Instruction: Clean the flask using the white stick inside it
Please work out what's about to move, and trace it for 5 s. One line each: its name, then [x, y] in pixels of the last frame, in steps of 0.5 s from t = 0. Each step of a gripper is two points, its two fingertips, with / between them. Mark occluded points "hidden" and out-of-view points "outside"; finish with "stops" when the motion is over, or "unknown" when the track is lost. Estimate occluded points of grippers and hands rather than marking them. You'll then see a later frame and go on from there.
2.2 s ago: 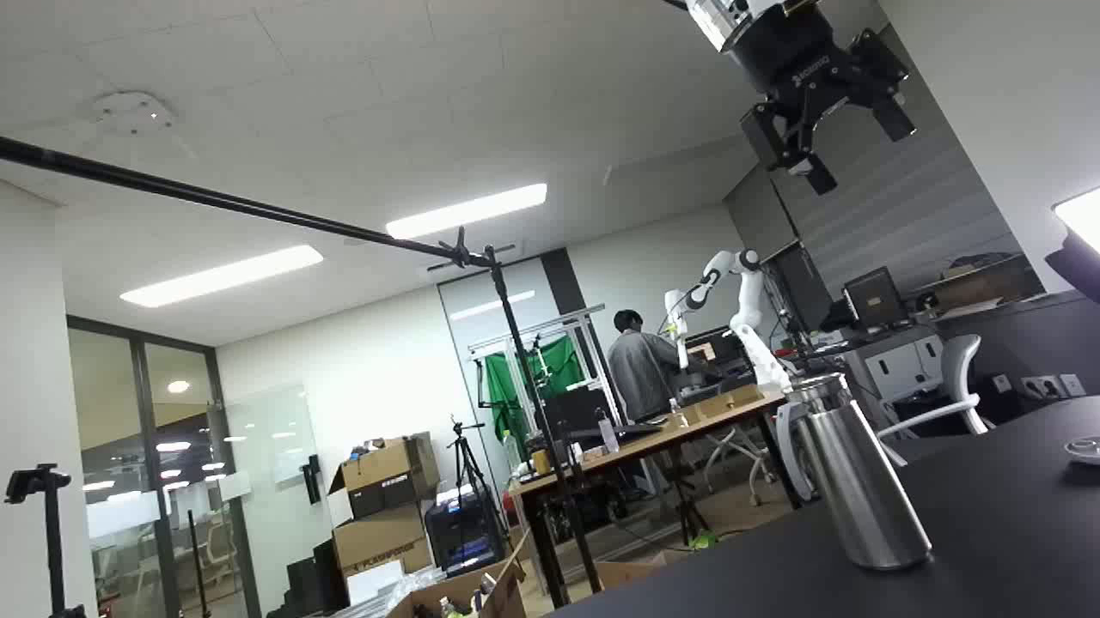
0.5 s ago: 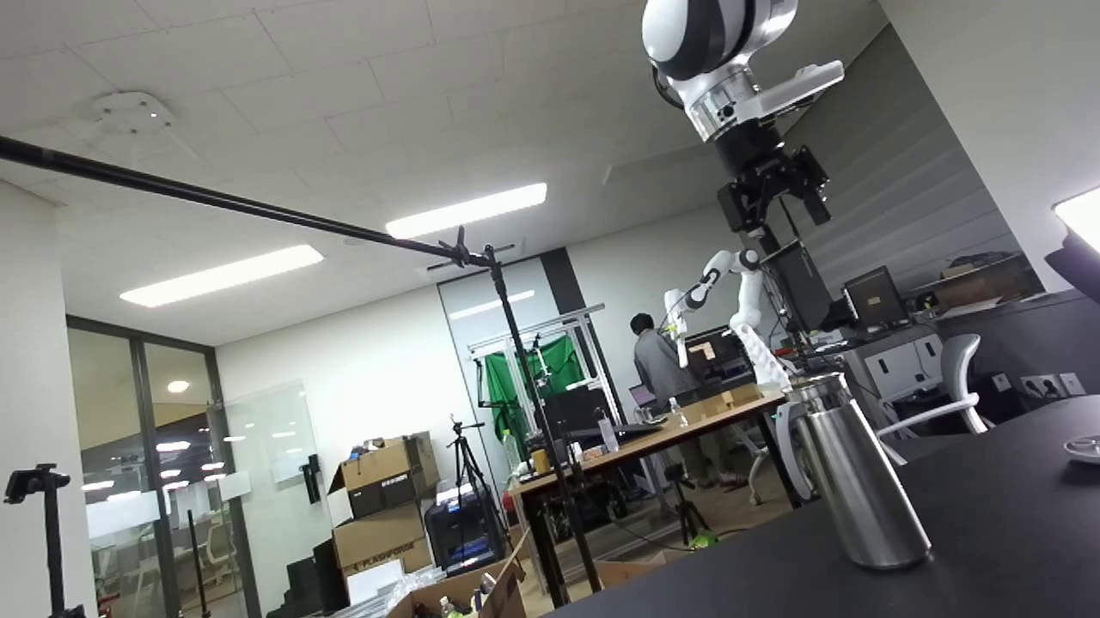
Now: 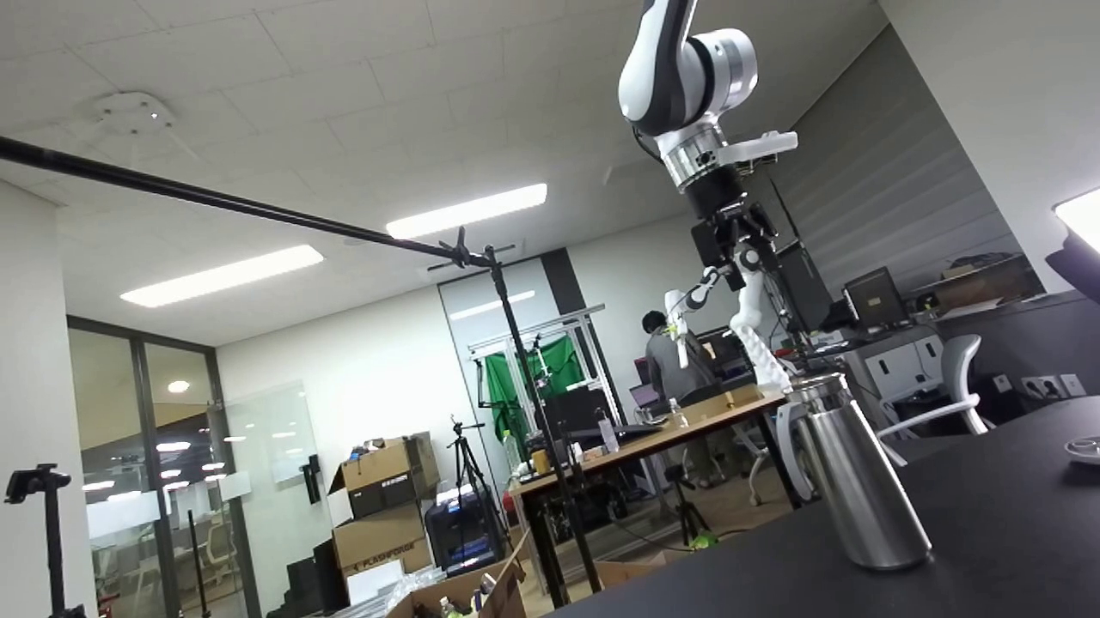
gripper: [771, 270]/[741, 287] [772, 286]/[729, 312] [781, 296]/[731, 327] [786, 302]/[731, 333] [787, 305]/[733, 336] [776, 317]/[723, 342] [775, 321]/[728, 341] [775, 323]/[729, 342] [773, 326]/[736, 340] [780, 340]/[744, 354] [773, 361]/[751, 369]

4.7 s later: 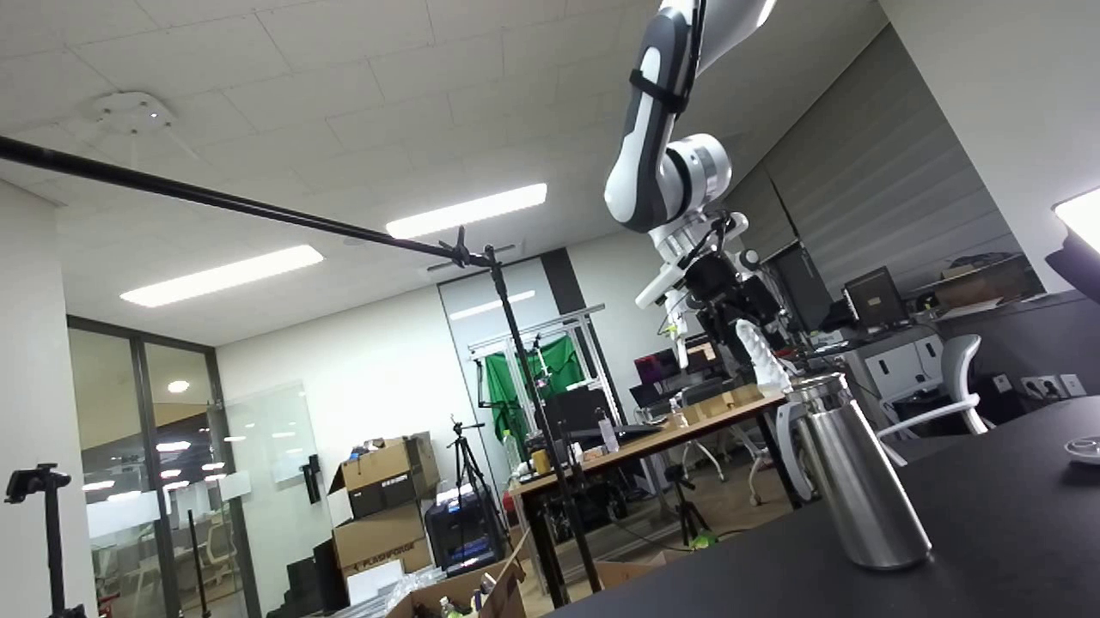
white cleaning brush: [786, 388] [787, 389] [784, 383] [784, 368] [788, 357] [793, 366] [798, 375] [802, 377] stops
gripper: [779, 348]/[745, 361] [771, 365]/[755, 370] [754, 354]/[747, 356] [745, 323]/[737, 326] [782, 309]/[773, 310] [819, 346]/[809, 347] [790, 349]/[781, 350] [778, 287]/[768, 291] [763, 271]/[754, 276] [798, 338]/[789, 342] [796, 352]/[787, 356]

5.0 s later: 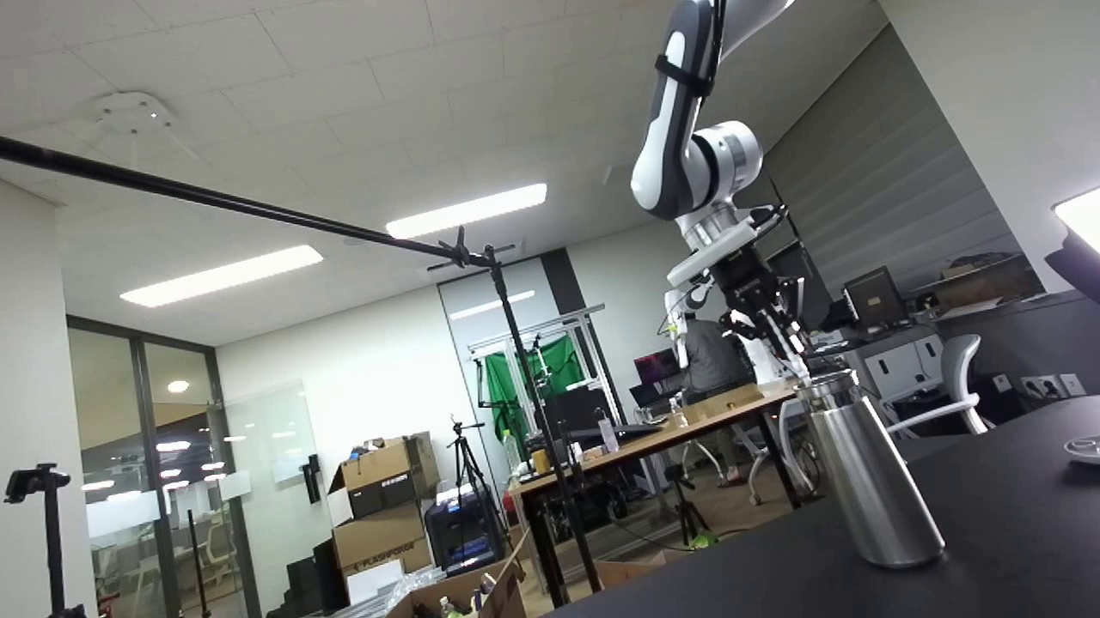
white cleaning brush: [808, 383] [790, 360] [784, 326] [786, 334] [787, 343] [789, 348] [787, 323] [797, 330] [806, 338] [809, 369] [805, 363]
gripper: [796, 352]/[787, 356] [753, 312]/[744, 317] [754, 281]/[745, 285] [790, 324]/[780, 328] [800, 350]/[790, 354] [763, 305]/[753, 309] [765, 278]/[755, 282] [796, 281]/[785, 286] [800, 305]/[790, 309] [802, 344]/[792, 348] [800, 331]/[790, 336]

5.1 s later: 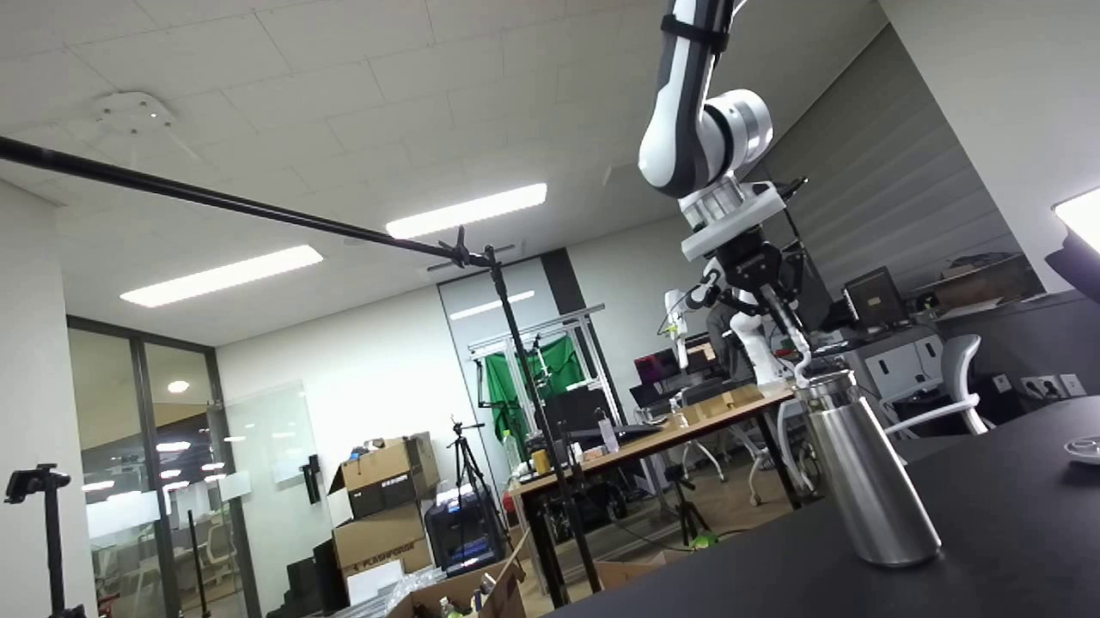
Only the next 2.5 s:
white cleaning brush: [804, 362] [782, 335] [788, 334] [807, 346] [820, 367] [824, 375]
gripper: [796, 327]/[786, 331] [755, 278]/[746, 283] [753, 248]/[744, 253] [802, 291]/[792, 295] [822, 332]/[811, 336] [825, 335]/[801, 344]

